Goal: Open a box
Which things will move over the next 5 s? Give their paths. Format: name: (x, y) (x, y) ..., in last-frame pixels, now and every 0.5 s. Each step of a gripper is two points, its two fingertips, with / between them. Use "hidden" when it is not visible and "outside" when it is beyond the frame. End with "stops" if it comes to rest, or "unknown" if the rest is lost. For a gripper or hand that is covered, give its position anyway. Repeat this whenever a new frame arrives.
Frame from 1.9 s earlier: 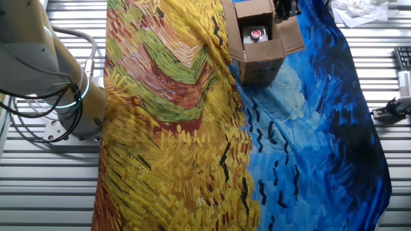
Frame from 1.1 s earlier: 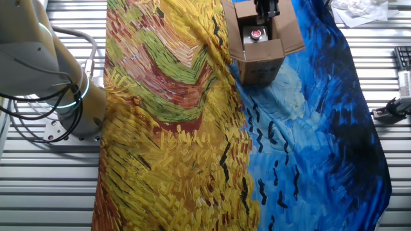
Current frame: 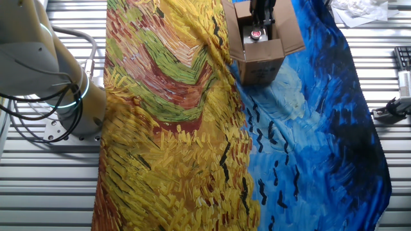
gripper: (255, 30)/(255, 30) (256, 33)/(256, 33) (256, 35)/(256, 35) (256, 37)/(256, 37) (256, 40)/(256, 40) (256, 41)/(256, 41) (257, 42)/(257, 42) (260, 41)/(260, 41) (260, 43)/(260, 43) (262, 43)/(262, 43) (261, 50)/(261, 50)

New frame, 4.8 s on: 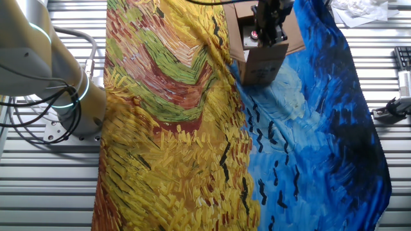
gripper: (261, 47)/(261, 47) (259, 53)/(259, 53) (259, 59)/(259, 59) (260, 64)/(260, 64) (260, 66)/(260, 66) (261, 68)/(261, 68) (262, 69)/(262, 69) (261, 69)/(261, 69) (263, 65)/(263, 65) (264, 55)/(264, 55) (264, 49)/(264, 49)

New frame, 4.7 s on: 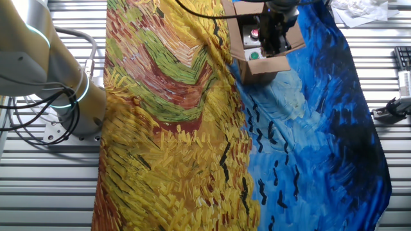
gripper: (264, 54)/(264, 54) (261, 47)/(261, 47) (255, 47)/(255, 47) (255, 43)/(255, 43) (256, 34)/(256, 34) (255, 30)/(255, 30) (252, 27)/(252, 27) (248, 26)/(248, 26) (248, 24)/(248, 24) (248, 22)/(248, 22) (247, 19)/(247, 19)

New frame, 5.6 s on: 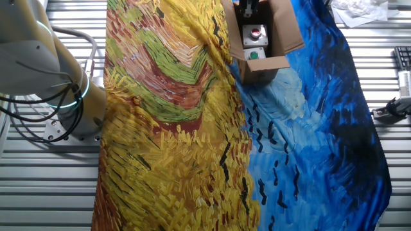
gripper: (246, 15)/(246, 15) (244, 9)/(244, 9) (247, 4)/(247, 4) outside outside outside outside outside outside outside (249, 1)/(249, 1)

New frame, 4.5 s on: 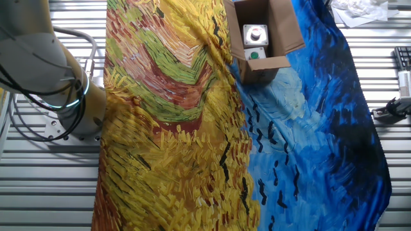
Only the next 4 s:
gripper: outside (249, 1)/(249, 1) (249, 2)/(249, 2) (249, 1)/(249, 1) outside outside outside (255, 6)/(255, 6) (258, 29)/(258, 29)

